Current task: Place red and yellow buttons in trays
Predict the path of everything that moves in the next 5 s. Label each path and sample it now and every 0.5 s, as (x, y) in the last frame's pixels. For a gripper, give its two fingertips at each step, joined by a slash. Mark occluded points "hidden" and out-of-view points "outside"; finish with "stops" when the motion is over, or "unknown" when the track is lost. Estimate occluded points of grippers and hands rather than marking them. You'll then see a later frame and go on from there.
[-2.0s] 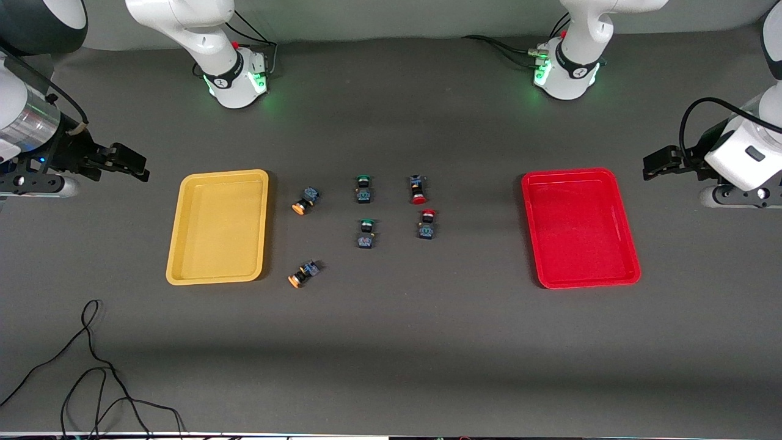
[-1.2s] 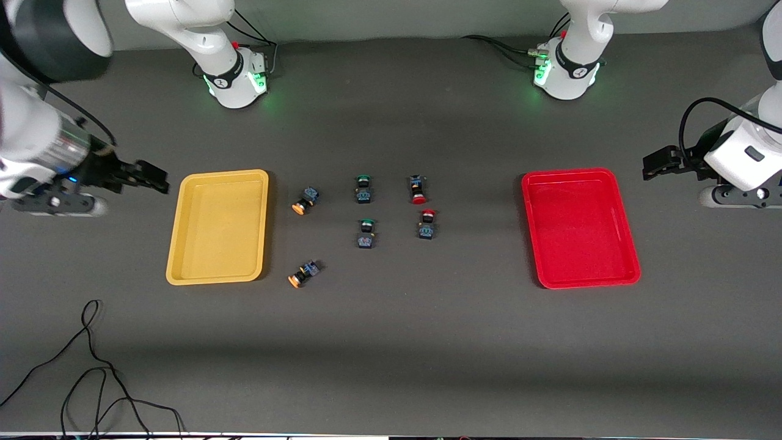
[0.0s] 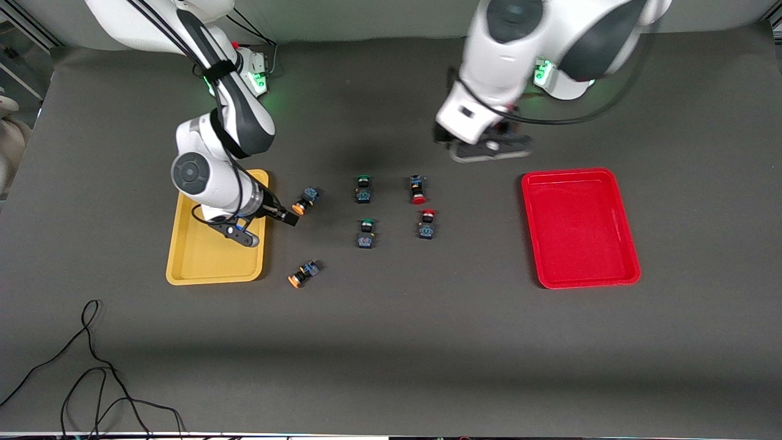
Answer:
yellow push button: (305, 200) (305, 200) (305, 200) (305, 202) (288, 205) (233, 206) (201, 208) (212, 211) (223, 214) (227, 215) hidden
red push button: (418, 189) (418, 189) (418, 189) hidden hidden hidden hidden hidden (560, 232) stops
robot's left gripper: (449, 145)/(492, 140) (408, 132)/(449, 127) (404, 162)/(438, 157) (406, 184)/(436, 179) (409, 189)/(429, 185) (416, 190)/(426, 188) (476, 165)/(489, 163) (573, 192)/(586, 191) (558, 230)/(569, 229) (551, 235)/(574, 234) (562, 218)/(600, 216)
robot's right gripper: (267, 206)/(294, 220) (290, 198)/(316, 212) (296, 196)/(320, 209) (307, 202)/(318, 207) (292, 200)/(303, 206) (213, 205)/(223, 211) (205, 212)/(216, 217) (221, 212)/(233, 218) (215, 219)/(241, 230) (244, 247)/(272, 266) (288, 269)/(312, 290)

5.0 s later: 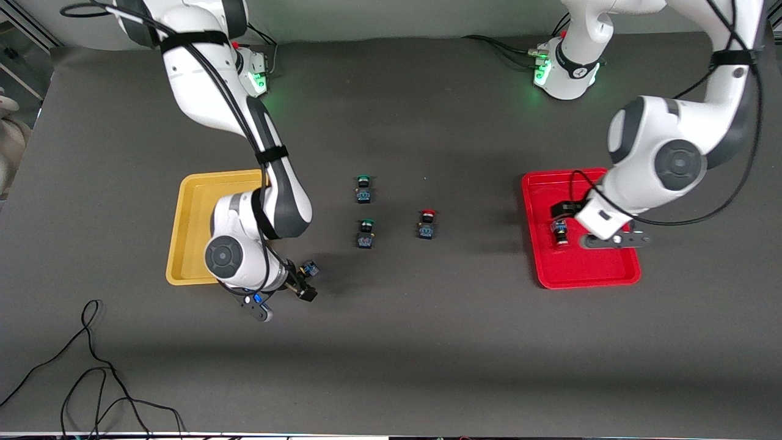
yellow push button: (303, 274) (303, 274) (303, 274) (292, 273) (218, 253) (212, 251) (223, 251) (231, 255) stops
red push button: (426, 224) (426, 224) (426, 224) hidden hidden hidden (601, 228) (589, 238) stops
robot's left gripper: (558, 217)/(596, 215) (462, 206)/(498, 203) (410, 215)/(443, 213) (416, 224)/(440, 223) (419, 230)/(432, 228) (479, 224)/(494, 221) (593, 227)/(608, 226) (581, 239)/(595, 237) (603, 232)/(640, 229) (664, 174)/(712, 175) (661, 164)/(713, 168)
robot's right gripper: (288, 269)/(312, 291) (293, 264)/(314, 285) (304, 270)/(314, 280) (294, 269)/(302, 276) (209, 248)/(219, 254) (211, 248)/(220, 253) (222, 249)/(230, 254) (220, 248)/(233, 256) (212, 245)/(236, 259) (204, 256)/(228, 269) (171, 257)/(199, 267)

